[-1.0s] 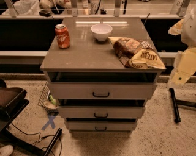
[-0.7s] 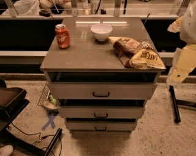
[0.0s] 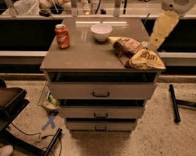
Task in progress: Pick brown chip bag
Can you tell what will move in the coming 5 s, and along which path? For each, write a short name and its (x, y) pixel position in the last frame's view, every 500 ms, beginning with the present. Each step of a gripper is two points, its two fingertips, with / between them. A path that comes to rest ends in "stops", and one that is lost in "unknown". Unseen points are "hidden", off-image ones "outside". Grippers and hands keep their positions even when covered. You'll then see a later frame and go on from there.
brown chip bag: (137, 53) (137, 53) (137, 53) (137, 53) (137, 53) (136, 54) (136, 54) (136, 53) (136, 53) (145, 46) (161, 28)
robot gripper with yellow fingers: (152, 49)/(155, 25) (139, 43)/(143, 26) (135, 42)/(138, 27) (129, 51)/(134, 34) (123, 59)/(129, 42) (122, 60)/(129, 45) (123, 60)/(128, 48) (123, 59)/(126, 51) (124, 58)/(126, 53) (135, 46)/(137, 42) (150, 24)/(152, 20)

